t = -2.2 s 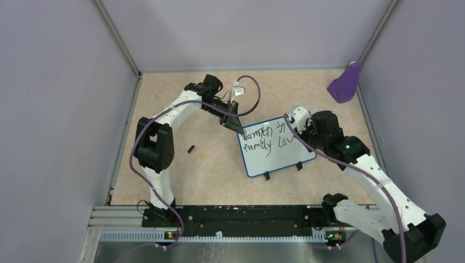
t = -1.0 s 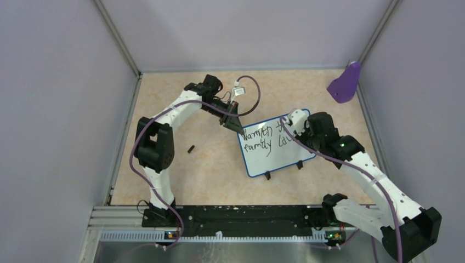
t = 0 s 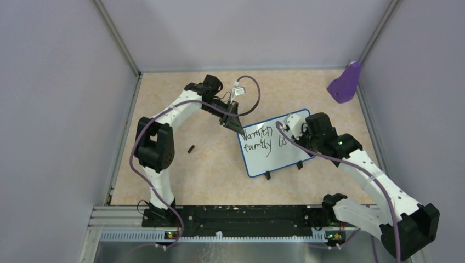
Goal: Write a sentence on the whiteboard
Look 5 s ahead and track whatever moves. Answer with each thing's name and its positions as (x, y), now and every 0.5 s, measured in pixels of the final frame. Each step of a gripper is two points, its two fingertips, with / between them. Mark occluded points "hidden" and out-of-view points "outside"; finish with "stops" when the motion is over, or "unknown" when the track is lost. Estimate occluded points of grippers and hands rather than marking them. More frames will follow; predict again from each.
white marker pen: hidden hidden hidden hidden (296, 127) (285, 130) (283, 131) (283, 131) (280, 130) (277, 130) (269, 135)
black marker cap: (191, 149) (191, 149) (191, 149) (191, 149) (191, 149) (191, 149) hidden hidden (195, 136) (211, 121) (230, 137)
robot's left gripper: (244, 133)/(244, 133) (244, 133)/(244, 133) (244, 133)/(244, 133) (243, 130)/(245, 131) (217, 97)/(224, 103) (183, 138)/(192, 144) (182, 146)/(191, 152) (188, 148)/(193, 153) (196, 140)/(196, 140) (213, 120)/(213, 120) (230, 141)/(230, 141)
robot's right gripper: (304, 145)/(305, 144) (308, 142)/(309, 141) (309, 142)/(310, 141) (306, 133)/(307, 132) (290, 123)/(291, 122) (276, 128)/(277, 126) (274, 130)/(275, 129) (274, 130)/(275, 128) (272, 129)/(273, 128) (269, 127)/(270, 126) (264, 133)/(264, 132)

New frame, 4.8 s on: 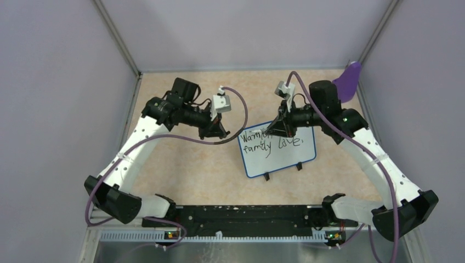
white marker pen: (274, 132) (259, 141) (257, 142) (258, 142) (257, 142) (256, 144) (254, 144) (256, 145) (259, 144) (262, 138) (262, 131)
black marker cap: (227, 134) (236, 143) (239, 145) (240, 145) (238, 145) (239, 146) (240, 147) (242, 146) (246, 147) hidden (246, 130)
robot's left gripper: (226, 135)/(226, 135) (236, 144)/(236, 144) (238, 146)/(238, 146) (238, 146)/(238, 146) (237, 146)/(237, 146) (237, 148)/(237, 148) (238, 148)/(238, 148) (242, 149)/(242, 149) (246, 148)/(246, 148) (247, 147)/(247, 148) (237, 111)/(242, 128)
robot's right gripper: (266, 131)/(266, 130) (260, 139)/(260, 139) (259, 140)/(259, 140) (259, 141)/(260, 140) (260, 142)/(260, 141) (259, 143)/(259, 142) (258, 143)/(258, 143) (257, 144)/(257, 144) (256, 145)/(256, 144) (257, 145)/(257, 144) (258, 131)/(259, 130)

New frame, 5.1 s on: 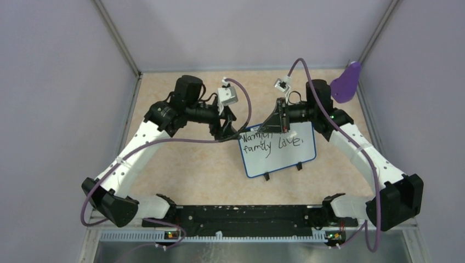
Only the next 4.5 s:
white marker pen: (262, 129) (262, 130) (262, 133) (262, 135) (254, 105) (226, 118) (201, 132) (202, 140) (207, 146) (206, 147)
black marker cap: (246, 130) (246, 131) (246, 134) (246, 137) (237, 112) (212, 125) (190, 139) (192, 148) (196, 156) (195, 158)
robot's left gripper: (237, 120)/(241, 136) (243, 132)/(244, 139) (246, 140)/(246, 141) (246, 143)/(246, 144) (236, 120)/(236, 121) (199, 115)/(200, 116) (190, 148)/(191, 148) (190, 155)/(192, 156) (188, 156)/(196, 159) (182, 110)/(195, 116)
robot's right gripper: (258, 130)/(258, 129) (256, 131)/(256, 131) (256, 134)/(256, 133) (256, 137)/(256, 136) (264, 119)/(268, 112) (284, 110)/(294, 103) (290, 126)/(304, 118) (292, 127)/(305, 118) (292, 128)/(306, 120) (315, 113)/(330, 109)

